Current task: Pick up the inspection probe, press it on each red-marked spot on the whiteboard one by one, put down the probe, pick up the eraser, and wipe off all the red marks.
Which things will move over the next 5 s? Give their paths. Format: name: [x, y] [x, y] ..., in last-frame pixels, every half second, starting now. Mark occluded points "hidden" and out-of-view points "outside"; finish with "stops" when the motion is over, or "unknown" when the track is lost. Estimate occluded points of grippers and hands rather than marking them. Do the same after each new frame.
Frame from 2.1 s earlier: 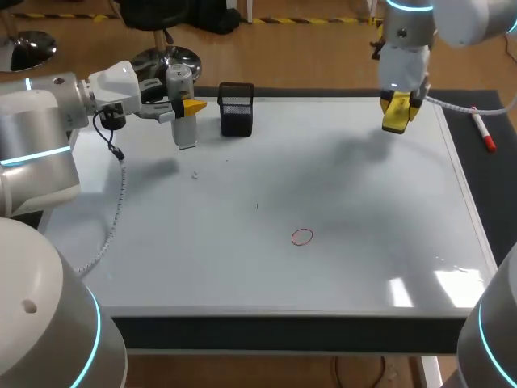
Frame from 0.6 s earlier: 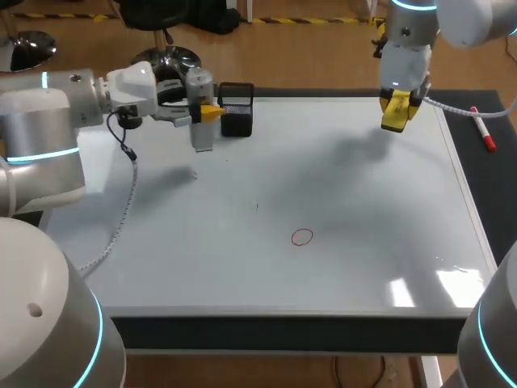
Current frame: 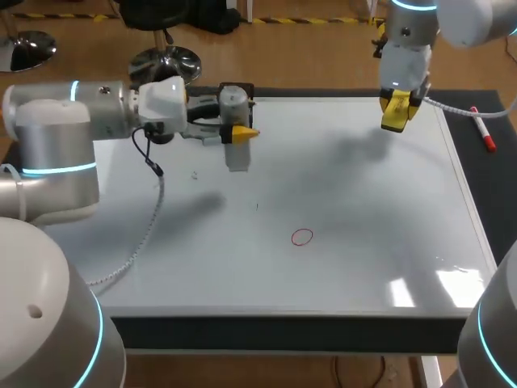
gray cylindrical inspection probe: [236, 129] [261, 151] [284, 169] [299, 187] [302, 199] [303, 200] [304, 201] [300, 193] [288, 169] [272, 146] [240, 129]
robot's left gripper: [249, 115] [278, 140] [299, 158] [318, 176] [319, 189] [320, 193] [321, 193] [322, 192] [315, 169] [288, 134] [255, 115]

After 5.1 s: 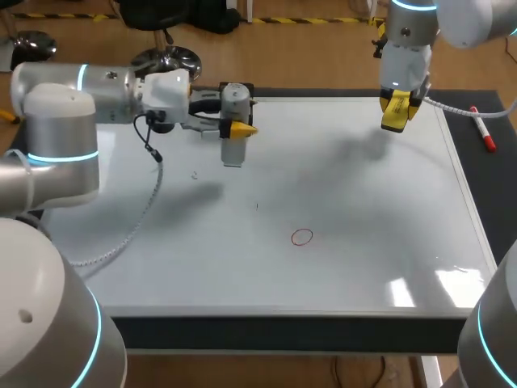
gray cylindrical inspection probe: [234, 125] [215, 121] [198, 119] [193, 118] stops
yellow whiteboard eraser: [397, 112] [397, 112] [397, 112] [397, 112] [397, 112] [376, 119] [350, 131] [327, 154] [304, 177] [294, 196] [289, 215]
robot's left gripper: [249, 113] [228, 108] [208, 102] stops
robot's right gripper: [399, 112] [399, 112] [399, 112] [399, 112] [399, 112] [390, 114] [349, 131] [318, 157] [301, 179] [289, 201] [289, 216]

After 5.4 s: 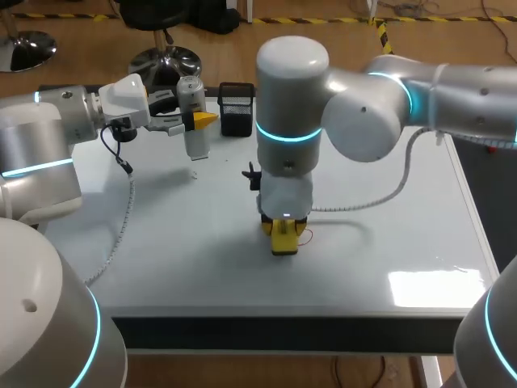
yellow whiteboard eraser: [284, 230] [285, 234] [287, 236] [297, 232] [311, 230] [317, 230] [311, 228] [296, 223] [282, 228] [278, 238] [283, 245]
robot's right gripper: [284, 231] [284, 237] [287, 239] [298, 234] [313, 232] [320, 232] [311, 237] [295, 225] [284, 231] [279, 240] [283, 247]

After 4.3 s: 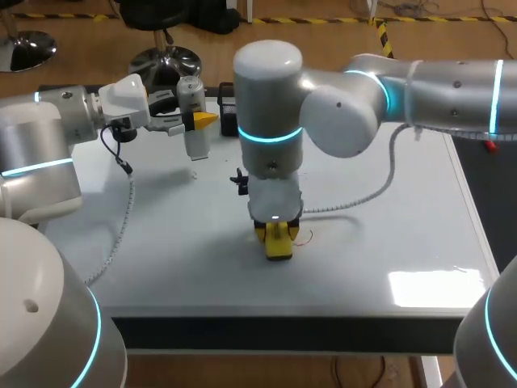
yellow whiteboard eraser: [277, 234] [280, 243] [288, 246] [304, 245] [321, 243] [328, 238] [334, 232] [340, 197] [349, 173] [362, 159] [376, 149]
robot's right gripper: [278, 236] [281, 244] [288, 248] [305, 247] [324, 247] [332, 245] [336, 233] [340, 202] [347, 175] [363, 158] [381, 150]

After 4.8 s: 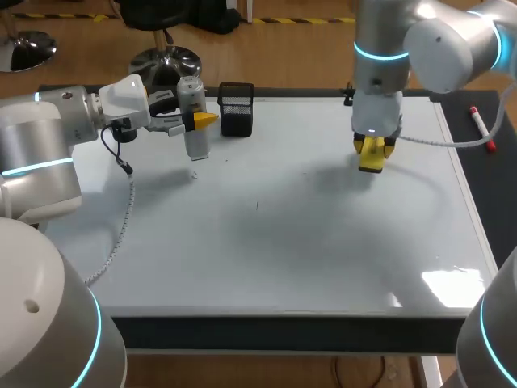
gray cylindrical inspection probe: [194, 118] [194, 118] [194, 118] [194, 110] [195, 96] [196, 83] [208, 70] [223, 58] [231, 53] [228, 53] [213, 60]
yellow whiteboard eraser: [373, 150] [380, 147] [386, 143] stops
robot's left gripper: [205, 103] [205, 103] [205, 103] [205, 103] [205, 100] [208, 71] [219, 48] [236, 40] [245, 41] [243, 39] [225, 46]
robot's right gripper: [374, 152] [387, 147] [390, 145] stops

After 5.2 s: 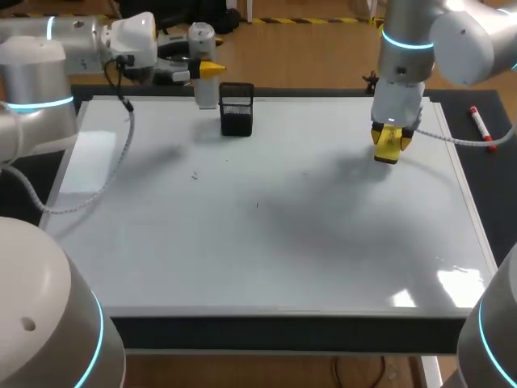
gray cylindrical inspection probe: [204, 65] [188, 90] [188, 106] stops
yellow whiteboard eraser: [389, 141] [389, 141] [389, 141] [389, 141] [367, 131] [343, 124] [323, 122] [315, 120] [314, 123] stops
robot's left gripper: [216, 53] [201, 75] [200, 92] stops
robot's right gripper: [391, 143] [391, 143] [391, 143] [391, 143] [373, 132] [342, 124] [323, 125] [314, 122] stops

